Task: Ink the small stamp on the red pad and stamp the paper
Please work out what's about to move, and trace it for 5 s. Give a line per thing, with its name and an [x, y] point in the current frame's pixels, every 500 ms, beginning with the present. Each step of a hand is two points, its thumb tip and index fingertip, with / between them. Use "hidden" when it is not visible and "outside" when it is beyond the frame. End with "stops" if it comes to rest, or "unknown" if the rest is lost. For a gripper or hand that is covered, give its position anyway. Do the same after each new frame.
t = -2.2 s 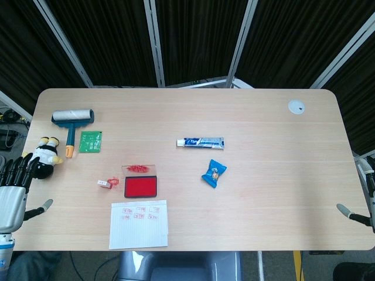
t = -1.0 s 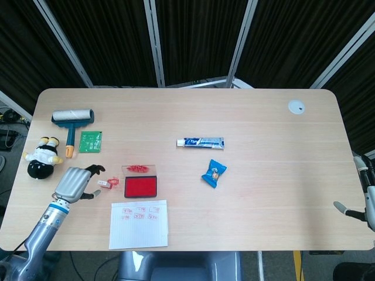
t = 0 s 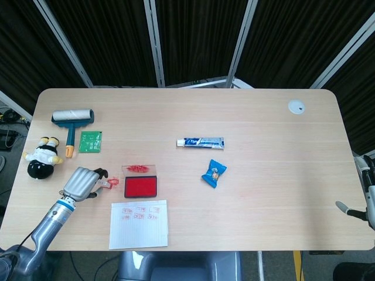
small white and red stamp: [105, 184] [105, 184] [105, 184] [108, 184] [123, 181] [136, 182] [136, 184] [136, 184] [135, 183] [136, 190] [138, 201]
left robot hand: [103, 188]/[107, 177] [103, 187]/[107, 178] [103, 186]/[105, 180] [105, 184]/[108, 180] [122, 183]/[124, 177] [136, 184]/[138, 178] [137, 186]/[138, 179] [137, 187]/[138, 180] [136, 186]/[138, 179] [136, 193]/[138, 186] [136, 204]/[139, 197]
right robot hand: [336, 203]/[356, 157] [336, 202]/[356, 157] [336, 202]/[356, 157] [337, 203]/[356, 157] [340, 201]/[361, 157] [344, 200]/[368, 157] stops

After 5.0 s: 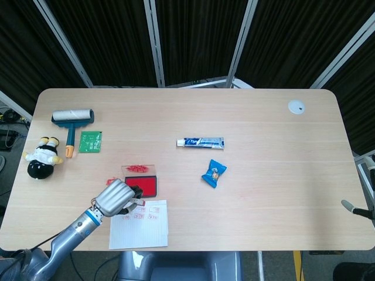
small white and red stamp: [138, 201] [148, 220] [152, 225] [151, 226] [151, 226] [151, 226] [151, 226] [149, 222] [144, 219] [135, 224] [136, 224]
left robot hand: [136, 204]/[139, 197] [146, 222]/[151, 216] [151, 227]/[156, 222] [150, 228]/[156, 222] [150, 228]/[156, 222] [151, 228]/[156, 222] [151, 228]/[156, 222] [147, 225]/[152, 219] [142, 222]/[146, 216] [134, 226]/[137, 220] [135, 226]/[139, 220]

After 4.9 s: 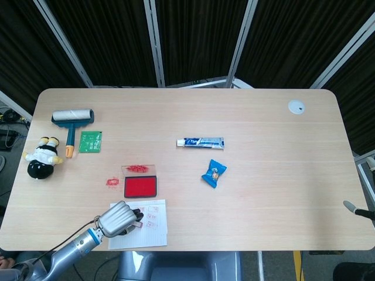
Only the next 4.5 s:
small white and red stamp: [136, 224] [136, 224] [136, 224] [137, 223] [131, 204] [110, 190] [102, 187] stops
left robot hand: [135, 226]/[138, 220] [136, 227]/[140, 221] [137, 227]/[141, 221] [137, 225]/[141, 219] [130, 207]/[132, 201] [110, 193]/[111, 186] [102, 191]/[104, 183] [103, 192]/[105, 184] [103, 195]/[106, 184] [102, 199]/[107, 183]

